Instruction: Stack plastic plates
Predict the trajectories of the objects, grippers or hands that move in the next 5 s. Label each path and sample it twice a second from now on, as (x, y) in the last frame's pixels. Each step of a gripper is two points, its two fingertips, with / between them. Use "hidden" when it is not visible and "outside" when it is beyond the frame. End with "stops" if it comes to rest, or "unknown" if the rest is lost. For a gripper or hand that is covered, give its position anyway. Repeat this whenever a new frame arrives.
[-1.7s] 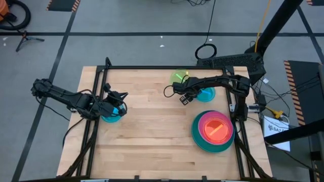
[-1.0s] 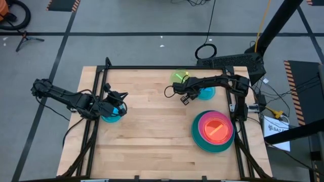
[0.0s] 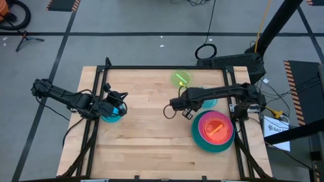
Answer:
translucent blue plate: (206, 98) (210, 113) (212, 124) (213, 126) (215, 129) stops
robot's left gripper: (128, 93)/(128, 94) (128, 93)/(128, 94) (128, 93)/(128, 94) (128, 93)/(128, 94) (129, 96)/(129, 97) (132, 106)/(132, 106) (118, 113)/(118, 113) (120, 113)/(121, 113) (125, 113)/(130, 115) stops
robot's right gripper: (197, 104)/(197, 104) (206, 127)/(206, 127) (204, 131)/(205, 129) (201, 129)/(203, 125) (183, 118)/(183, 116) (183, 108)/(183, 108) (190, 100)/(190, 100) stops

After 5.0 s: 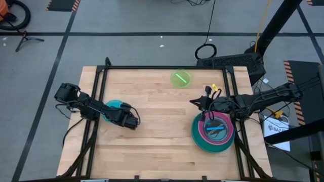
translucent blue plate: (113, 111) (127, 108) (144, 109) (161, 112) (161, 109) (162, 107) (165, 109) (166, 108) stops
robot's left gripper: (124, 113)/(127, 115) (129, 114)/(129, 114) (149, 119)/(149, 119) (159, 123)/(159, 123) (160, 120)/(160, 120) (160, 118)/(160, 118) (162, 120)/(162, 120) (162, 120)/(162, 120) (162, 117)/(163, 121) stops
robot's right gripper: (190, 101)/(190, 101) (190, 101)/(190, 101) (188, 107)/(188, 107) (181, 112)/(181, 110) (172, 116)/(172, 111) (170, 114)/(170, 110) (170, 116)/(170, 112) (170, 117)/(170, 117) stops

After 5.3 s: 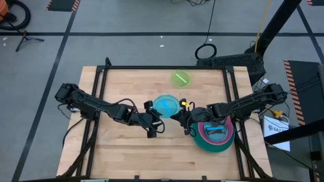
translucent blue plate: (166, 106) (175, 101) (195, 112) (212, 123) (213, 125) (214, 127) stops
robot's left gripper: (162, 115)/(163, 123) (160, 111)/(161, 121) (152, 106)/(153, 116) (151, 105)/(152, 115) (149, 105)/(150, 115) (146, 104)/(147, 113) (138, 95)/(141, 104) (133, 89)/(137, 98) stops
robot's right gripper: (170, 116)/(170, 116) (176, 111)/(176, 111) (196, 120)/(196, 120) (208, 129)/(208, 129) (211, 133)/(212, 131) (206, 127)/(207, 123) (195, 107)/(196, 105) (180, 88)/(181, 85) (175, 84)/(177, 82) (174, 86)/(176, 84) (171, 85)/(173, 83)

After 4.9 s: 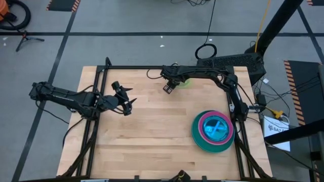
translucent green plate: (182, 79) (181, 79) (182, 79) (194, 89) (207, 109) (213, 127) stops
robot's left gripper: (133, 89)/(137, 98) (133, 89)/(137, 98) (133, 89)/(137, 98) (133, 89)/(137, 98) (134, 88)/(138, 97) (134, 88)/(138, 97) (135, 91)/(138, 101) (135, 95)/(137, 105) (130, 97)/(133, 107) (121, 93)/(123, 102) (120, 93)/(123, 101)
robot's right gripper: (171, 84)/(173, 82) (172, 84)/(173, 83) (172, 83)/(172, 83) (182, 92)/(182, 92) (203, 120)/(203, 120) (208, 135)/(209, 134) (205, 129)/(206, 125) (196, 119)/(196, 117) (199, 107)/(199, 105) (205, 105)/(205, 104) (206, 107)/(206, 106)

